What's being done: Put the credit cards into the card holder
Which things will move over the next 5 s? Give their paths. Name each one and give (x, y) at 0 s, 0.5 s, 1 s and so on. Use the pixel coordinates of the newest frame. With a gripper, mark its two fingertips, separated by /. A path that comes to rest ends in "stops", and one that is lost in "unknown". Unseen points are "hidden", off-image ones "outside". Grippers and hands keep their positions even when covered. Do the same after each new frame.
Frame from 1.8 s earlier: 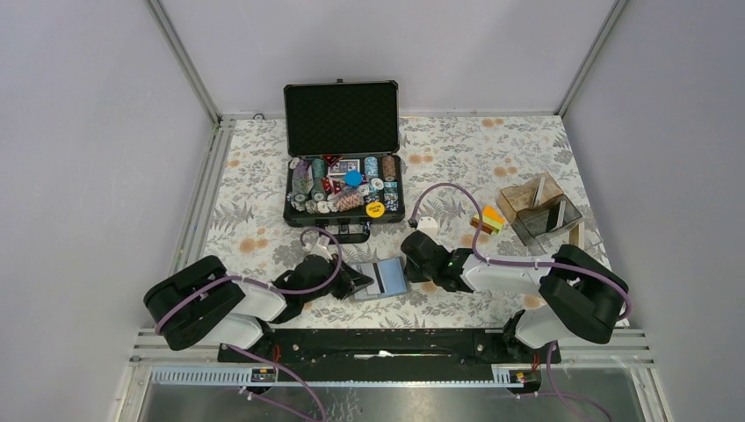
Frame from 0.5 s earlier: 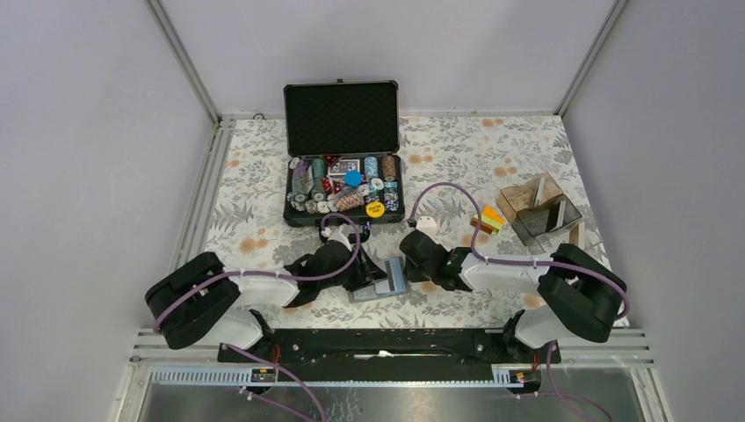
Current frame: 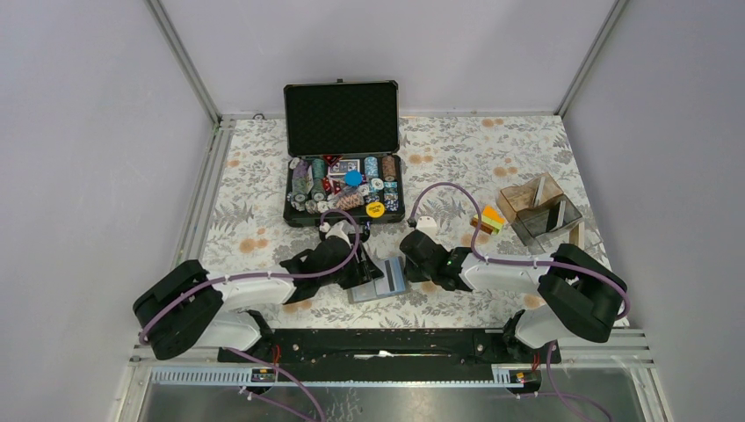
robot's left gripper: (369, 278)/(382, 273) (376, 278)/(387, 274) (380, 278)/(391, 274) (384, 279)/(394, 275) (390, 276)/(397, 274) (367, 262)/(387, 258) (350, 277)/(368, 273) (355, 277)/(366, 274) stops
robot's right gripper: (406, 270)/(407, 270) (406, 271)/(407, 270) (408, 270)/(409, 270) (410, 269)/(410, 269) (416, 270)/(417, 270) (410, 260)/(424, 258) (404, 276)/(415, 273) (406, 277)/(411, 277) stops

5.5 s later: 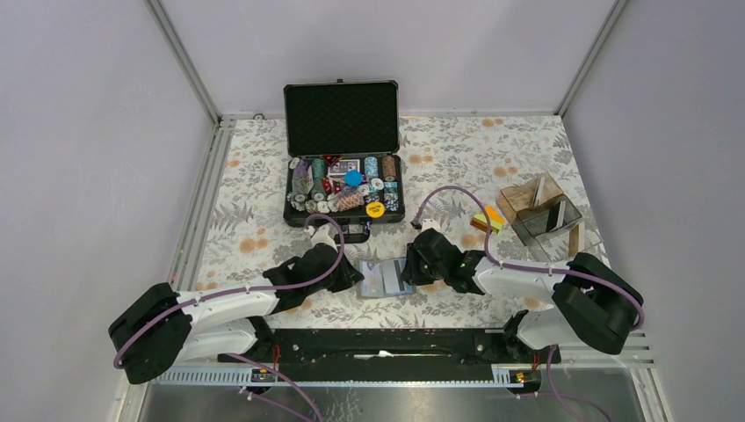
robot's right gripper: (402, 276)/(406, 275) (398, 274)/(401, 274) (385, 283)/(390, 282) (393, 280)/(403, 279) (400, 279)/(408, 279) (401, 277)/(407, 277) (399, 278)/(403, 278) (390, 279)/(395, 278) (381, 283)/(389, 282) (382, 278)/(389, 277) (385, 277)/(389, 277)

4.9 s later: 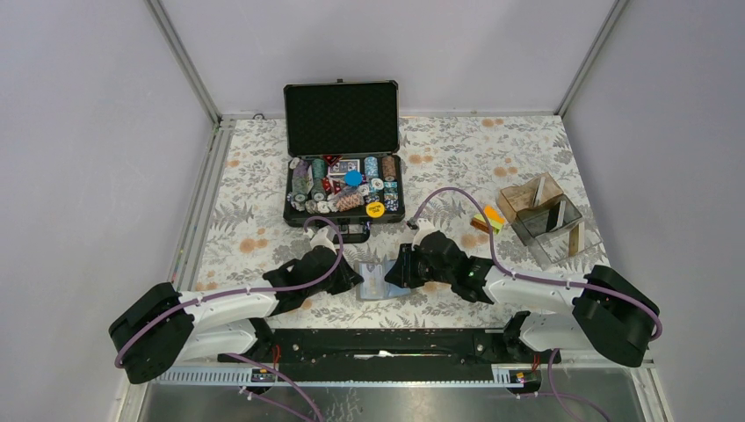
grey card holder with blue sleeves: (384, 279) (384, 279) (384, 279) (385, 279) (385, 279) (388, 278) (391, 278) (393, 277) stops
robot's left gripper: (360, 278)/(362, 278) (360, 278)/(362, 278) (361, 278)/(362, 278) (362, 278)/(363, 278) (362, 278)/(363, 278) (362, 278)/(363, 278) (366, 276)/(372, 275) (370, 279)/(381, 279) (374, 282)/(381, 282) (377, 282)/(379, 282) (381, 281)/(384, 281)

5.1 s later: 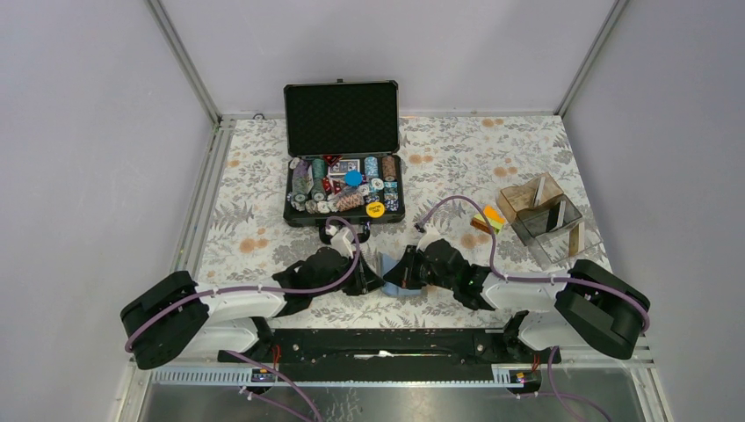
robot's left gripper: (381, 282)/(385, 282) (383, 285)/(384, 285) (383, 284)/(384, 284) (374, 285)/(376, 285) (356, 284)/(377, 278) (341, 253)/(368, 248) (280, 196)/(314, 191) (264, 200)/(299, 198) stops
robot's right gripper: (384, 276)/(384, 276) (386, 277)/(386, 277) (392, 275)/(392, 275) (414, 274)/(419, 274) (420, 273)/(442, 274) (434, 237)/(465, 238) (505, 197)/(531, 210) (552, 208)/(571, 222) (559, 204)/(574, 213) (555, 208)/(570, 215) (556, 211)/(565, 215)

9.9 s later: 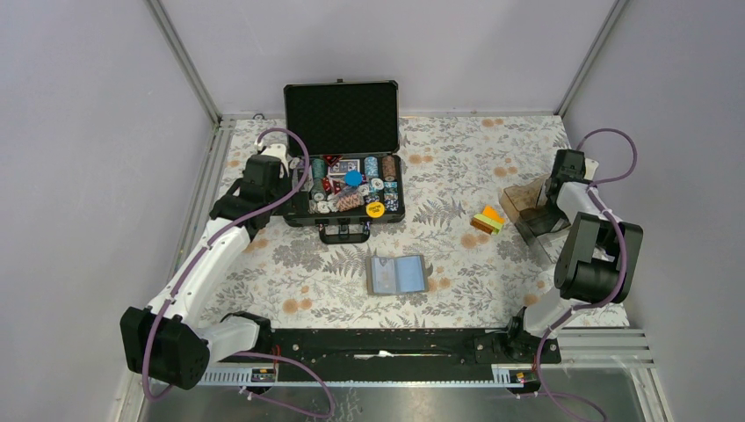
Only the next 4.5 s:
black credit card: (552, 211) (552, 211) (552, 209) (552, 208) (553, 206) (557, 203) (558, 195) (524, 184) (440, 226) (404, 263)
robot's left gripper: (269, 201)/(304, 201) (271, 203)/(306, 202) (271, 203)/(306, 203) (272, 203)/(307, 203) (272, 203)/(308, 203) (272, 203)/(308, 203) (272, 203)/(308, 203) (290, 205)/(323, 203) (346, 252)/(372, 247) (355, 271)/(376, 263)
robot's right gripper: (564, 216)/(568, 218) (564, 217)/(568, 218) (562, 219)/(569, 222) (565, 220)/(566, 221) (566, 218)/(566, 218) (573, 208)/(573, 208) (582, 195)/(582, 195) (531, 182)/(531, 182) (442, 228)/(442, 228) (412, 262)/(412, 262)

